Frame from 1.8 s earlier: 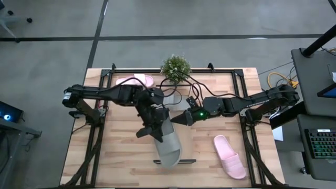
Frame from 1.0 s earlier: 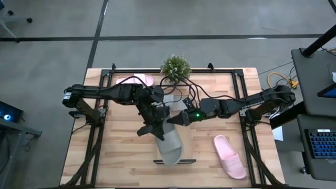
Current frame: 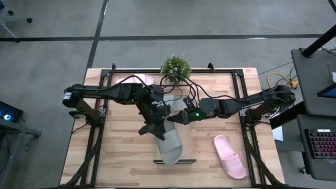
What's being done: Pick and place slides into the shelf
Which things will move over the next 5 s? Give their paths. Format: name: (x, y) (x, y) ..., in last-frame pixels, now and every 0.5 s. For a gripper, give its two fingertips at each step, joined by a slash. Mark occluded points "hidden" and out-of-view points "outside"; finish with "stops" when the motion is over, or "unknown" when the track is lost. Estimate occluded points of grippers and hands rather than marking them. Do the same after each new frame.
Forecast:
grey slide sandal: (167, 138) (168, 132) (168, 127) (167, 118) (167, 112) (170, 110) (177, 110) (179, 110) (177, 111) (175, 112) (176, 109)
robot's left gripper: (164, 138)/(163, 140) (167, 135)/(163, 141) (164, 121)/(159, 129) (161, 104)/(159, 112) (156, 89)/(158, 97) (151, 81)/(155, 89) (149, 81)/(154, 89) (149, 81)/(154, 89) (150, 81)/(154, 89) (147, 85)/(152, 93) (144, 94)/(150, 100)
robot's right gripper: (167, 118)/(168, 118) (167, 115)/(168, 115) (168, 111)/(169, 111) (172, 104)/(172, 104) (175, 100)/(176, 100) (180, 99)/(180, 99) (189, 103)/(190, 103) (195, 101)/(195, 102) (190, 109)/(190, 109) (189, 108)/(189, 109) (191, 104)/(191, 105)

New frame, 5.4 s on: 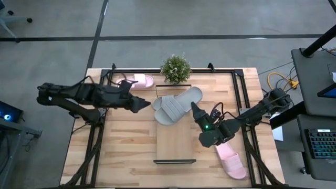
grey slide sandal: (178, 106) (178, 106) (179, 105) (179, 104) (179, 104) (179, 104) (178, 104) (178, 104) (177, 108) (175, 112) (172, 117)
robot's left gripper: (145, 100)/(150, 103) (146, 109)/(147, 106) (157, 115)/(157, 112) (158, 122)/(158, 119) (157, 120)/(158, 117) (159, 117)/(160, 114) (160, 116)/(160, 113) (160, 115)/(160, 114) (159, 115)/(159, 114) (154, 118)/(154, 118) (147, 118)/(147, 118)

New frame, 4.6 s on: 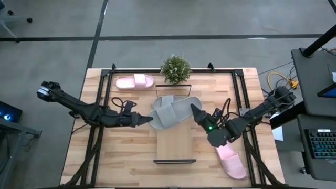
grey slide sandal: (174, 113) (171, 118) (169, 123) (172, 124) (173, 122) (171, 119) (175, 120) (176, 119) (175, 118) stops
robot's left gripper: (152, 118)/(152, 118) (147, 120)/(147, 120) (146, 125)/(146, 125) (152, 125)/(152, 125) (152, 122)/(152, 122) (151, 118)/(151, 118) (153, 121)/(153, 121) (156, 121)/(156, 121) (155, 116)/(155, 116) stops

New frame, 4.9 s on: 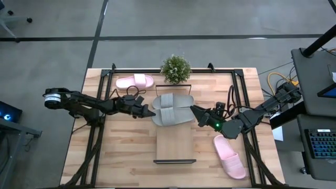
robot's left gripper: (155, 115)/(155, 114) (155, 115)/(155, 114) (154, 114)/(156, 113) (151, 115)/(155, 114) (149, 115)/(153, 115) (145, 112)/(148, 111) (147, 105)/(148, 104) stops
robot's right gripper: (191, 106)/(193, 106) (191, 106)/(193, 106) (191, 106)/(193, 106) (190, 107)/(193, 106) (189, 112)/(193, 112) (193, 116)/(197, 116) (194, 120)/(197, 121) (191, 119)/(194, 120) (193, 120)/(196, 121) (192, 115)/(196, 117) (191, 113)/(194, 115)

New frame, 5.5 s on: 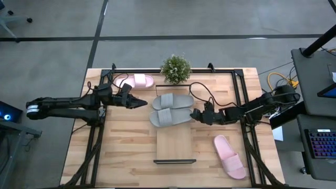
robot's left gripper: (147, 103)/(146, 102) (147, 103)/(146, 102) (147, 103)/(146, 102) (146, 106)/(146, 105) (146, 108)/(146, 108) (152, 111)/(152, 110) (156, 115)/(155, 114) (155, 114)/(153, 113) (154, 115)/(153, 113) (155, 113)/(153, 111) (155, 111)/(153, 110)
robot's right gripper: (191, 115)/(192, 115) (192, 115)/(193, 116) (191, 114)/(193, 115) (191, 115)/(195, 117) (194, 112)/(198, 113) (197, 104)/(199, 106) (199, 116)/(202, 116) (210, 131)/(213, 129) (221, 143)/(223, 139) (229, 155)/(230, 150) (230, 158)/(231, 153)

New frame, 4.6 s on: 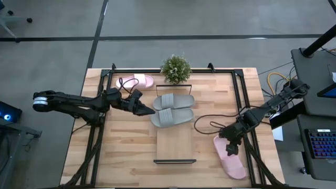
pink slide sandal: (230, 157) (230, 157) (230, 157) (230, 161) (228, 162) (223, 157) (217, 151) (212, 140) (210, 128) (208, 120) (204, 120)
robot's right gripper: (229, 156)/(230, 151) (230, 158)/(231, 154) (228, 165)/(229, 160) (229, 168)/(229, 165) (227, 166)/(227, 166) (220, 161)/(220, 161) (212, 151)/(212, 151) (210, 139)/(210, 139) (208, 126)/(208, 126) (205, 113)/(205, 113) (197, 117)/(197, 117)

